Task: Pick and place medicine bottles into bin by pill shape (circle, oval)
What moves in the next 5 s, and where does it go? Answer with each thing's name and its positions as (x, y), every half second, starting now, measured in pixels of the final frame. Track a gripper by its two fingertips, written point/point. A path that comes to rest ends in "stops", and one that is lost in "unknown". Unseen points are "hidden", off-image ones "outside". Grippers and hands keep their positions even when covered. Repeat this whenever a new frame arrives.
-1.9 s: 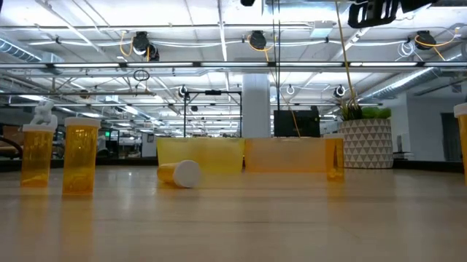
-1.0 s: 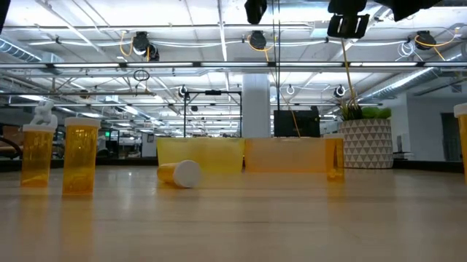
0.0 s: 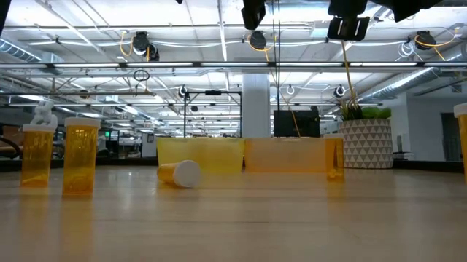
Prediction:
robot's right gripper: outside outside/(310, 2) outside outside outside outside outside outside outside outside outside

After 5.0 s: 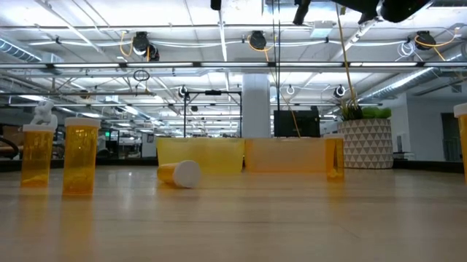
robot's left gripper: outside (286, 7)/outside outside outside outside outside outside outside outside outside outside
robot's right gripper: outside outside outside/(273, 2) outside outside outside outside outside outside stops

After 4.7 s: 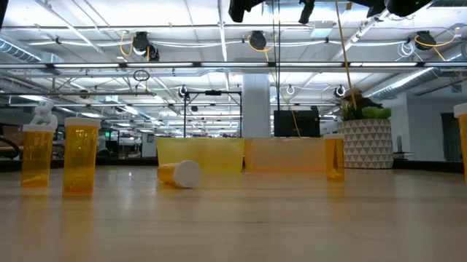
amber pill bottle with white cap: hidden hidden hidden hidden (273, 1) (272, 0) (272, 0) (260, 38) (248, 75) (236, 120) (228, 137)
robot's left gripper: outside outside outside outside outside outside outside (263, 7)/outside (246, 67)/(258, 60) (236, 117)/(250, 115) (227, 135)/(241, 134)
robot's right gripper: outside outside outside outside outside/(274, 3) outside/(274, 2) outside/(273, 5) (290, 0)/(284, 29) outside/(306, 23) outside/(309, 19) outside/(309, 22)

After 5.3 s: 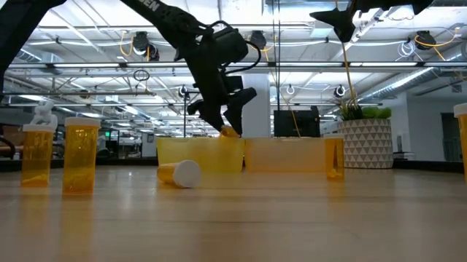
robot's left gripper: (228, 134)/(241, 133) (221, 137)/(237, 136) (236, 67)/(251, 52) (209, 32)/(218, 11) (193, 14)/outside (192, 4)/outside (192, 4)/outside (195, 9)/outside (197, 11)/outside (199, 15)/outside (199, 15)/outside
robot's right gripper: outside/(309, 22) outside/(309, 22) outside/(316, 28) outside/(356, 10) outside outside outside outside outside outside outside

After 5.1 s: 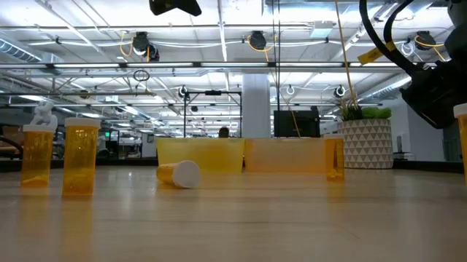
robot's left gripper: (199, 15)/outside (199, 15)/outside outside outside outside outside outside outside outside outside outside
robot's right gripper: outside outside outside/(390, 1) outside outside/(279, 3) outside/(275, 7) outside/(275, 11) outside/(275, 13) stops

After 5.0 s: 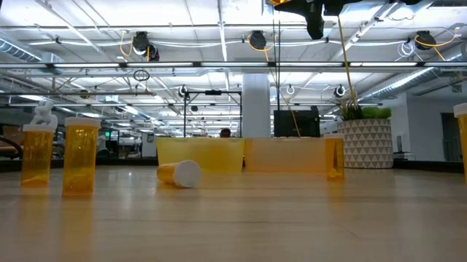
amber pill bottle with white cap: (277, 0) (277, 0) (277, 0) (270, 0) (237, 15) (205, 54) (194, 95) (189, 131) (187, 142) hidden hidden
robot's left gripper: outside outside outside outside (229, 5)/outside (200, 56)/(208, 47) (190, 98)/(199, 92) (186, 129)/(196, 126) (183, 142)/(192, 143) (181, 141)/(194, 143) (178, 106)/(194, 104)
robot's right gripper: outside/(275, 15) outside/(275, 15) outside/(275, 15) outside/(275, 15) outside/(300, 13) outside/(307, 20) outside/(309, 28) outside/(311, 32) outside/(313, 33) stops

